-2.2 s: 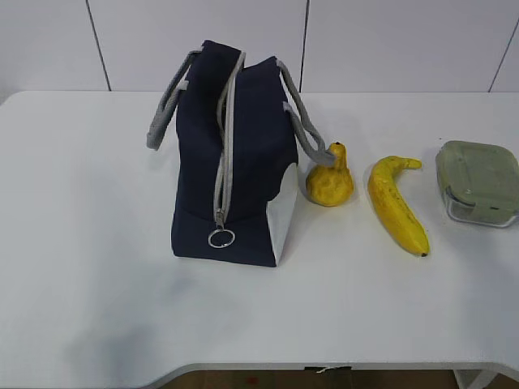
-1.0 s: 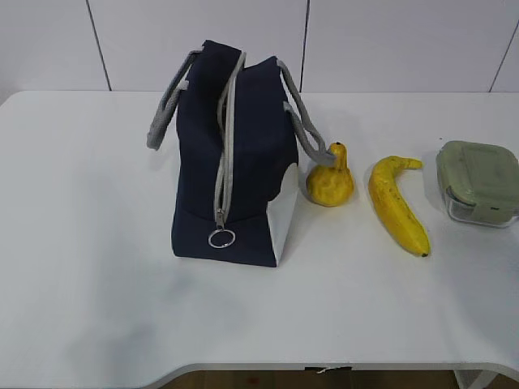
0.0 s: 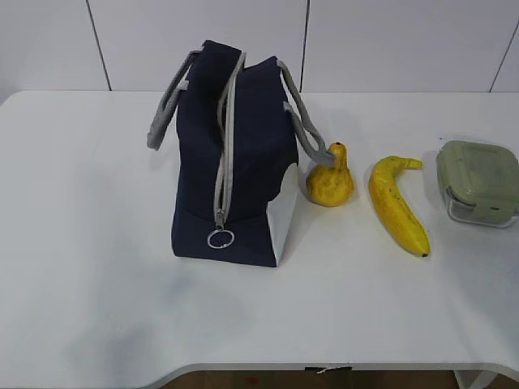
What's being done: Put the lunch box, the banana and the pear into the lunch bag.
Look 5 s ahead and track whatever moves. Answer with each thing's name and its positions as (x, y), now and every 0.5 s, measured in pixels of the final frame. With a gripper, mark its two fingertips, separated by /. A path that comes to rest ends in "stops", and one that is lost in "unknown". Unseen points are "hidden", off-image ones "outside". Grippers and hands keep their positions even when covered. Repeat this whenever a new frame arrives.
robot's right gripper: outside outside outside outside outside outside outside (511, 181)/outside (507, 178)/outside (506, 170)/outside (501, 163)/outside

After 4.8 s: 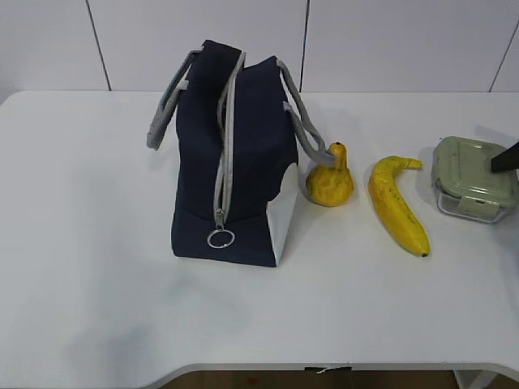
robot's right gripper: (503, 167)/outside (500, 164)/outside (500, 166)/outside (501, 167)/outside (500, 167)/(517, 186) (502, 167)/(515, 181) (502, 167)/(514, 180) (504, 164)/(515, 176) (501, 164)/(512, 176) (500, 162)/(511, 174) (498, 155)/(508, 169)

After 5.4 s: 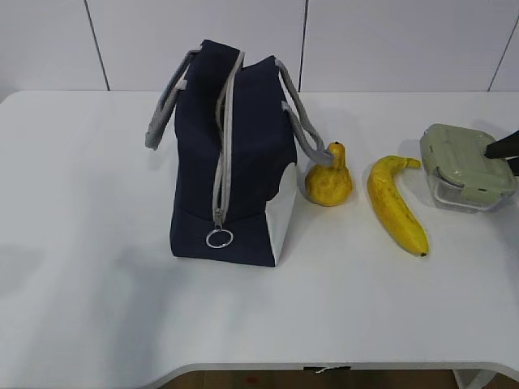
green-lidded glass lunch box: (468, 167) (469, 162) (469, 158) (472, 144) (471, 137) (470, 135) (470, 135) (470, 133) (470, 133) (469, 129) (440, 114)
robot's left gripper: outside outside/(1, 156) (52, 99)/(80, 87) (119, 75)/(143, 59) (188, 77)/(213, 62) (196, 69)/(226, 55) (184, 53)/(214, 42) (177, 69)/(207, 61) (197, 70)/(227, 61) (210, 93)/(234, 87) (217, 95)/(227, 93)
robot's right gripper: (498, 153)/(507, 166) (499, 149)/(508, 162) (499, 147)/(508, 161) (504, 129)/(513, 144) (504, 123)/(513, 138) (501, 122)/(510, 137) (501, 122)/(510, 137) (500, 120)/(509, 135) (500, 120)/(509, 135) (500, 118)/(509, 133) (471, 107)/(479, 123)

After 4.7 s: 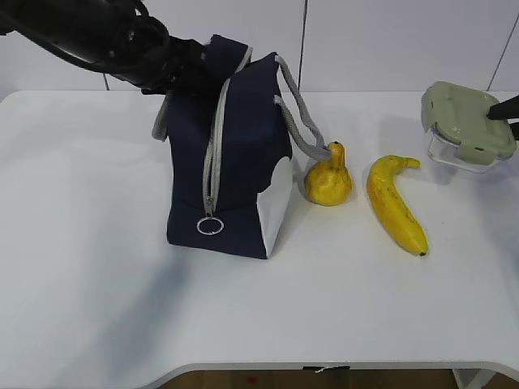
green-lidded glass lunch box: (468, 126) (418, 104) (392, 68) (376, 65) (340, 44) (324, 23) (294, 27) (291, 46) (295, 66) (288, 86) (283, 104)
navy zippered lunch bag: (229, 152) (229, 152) (230, 155) (230, 155) (230, 154) (231, 151) (232, 139) (233, 136) (232, 129) (229, 123) (226, 117)
robot's left gripper: (215, 94)/(229, 91) (221, 97)/(228, 95) (225, 98)/(229, 97) (226, 92)/(227, 91) (228, 90)/(228, 89) (229, 88)/(230, 88) (227, 67)/(228, 67) (232, 65)/(233, 64) (233, 51)/(234, 51) (234, 38)/(234, 37) (234, 32)/(234, 32)
robot's right gripper: (498, 114)/(506, 129) (449, 93)/(455, 110) (423, 56)/(429, 73) (413, 45)/(420, 61) (365, 26)/(371, 44) outside/(368, 7) outside/(338, 6) (321, 12)/(330, 29) (327, 32)/(337, 46) (320, 54)/(331, 64) (308, 74)/(319, 84)

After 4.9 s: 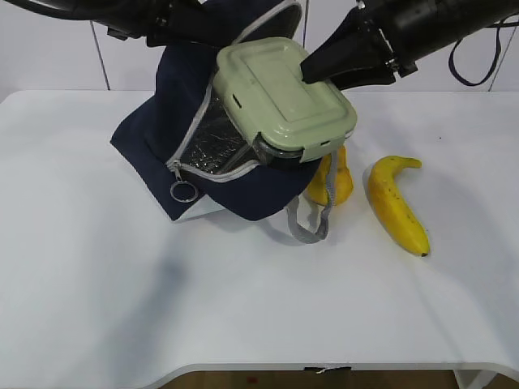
green-lidded glass lunch box: (283, 102) (284, 111) (282, 101) (274, 94) (270, 96) (266, 98) (269, 108) (274, 118) (270, 129) (260, 145) (250, 156)
navy zippered lunch bag: (227, 118) (222, 114) (237, 118) (231, 114) (237, 113) (244, 113) (257, 118) (267, 122) (267, 124) (263, 132) (255, 139)
robot's left gripper: (233, 34)/(234, 34) (235, 29)/(236, 29) (248, 34)/(249, 33) (263, 42)/(264, 41) (274, 29)/(275, 28) (277, 20)/(278, 19) (282, 10)/(283, 9) (292, 24)/(293, 23) (277, 30)/(277, 29) (265, 44)/(266, 43) (260, 62)/(260, 61)
robot's right gripper: (308, 70)/(319, 80) (306, 84)/(318, 93) (302, 66)/(315, 77) (294, 56)/(307, 67) (282, 53)/(295, 64) (281, 53)/(293, 65) (282, 59)/(295, 69) (288, 79)/(301, 86) (277, 93)/(290, 99) (271, 103)/(284, 109) (256, 116)/(270, 121)

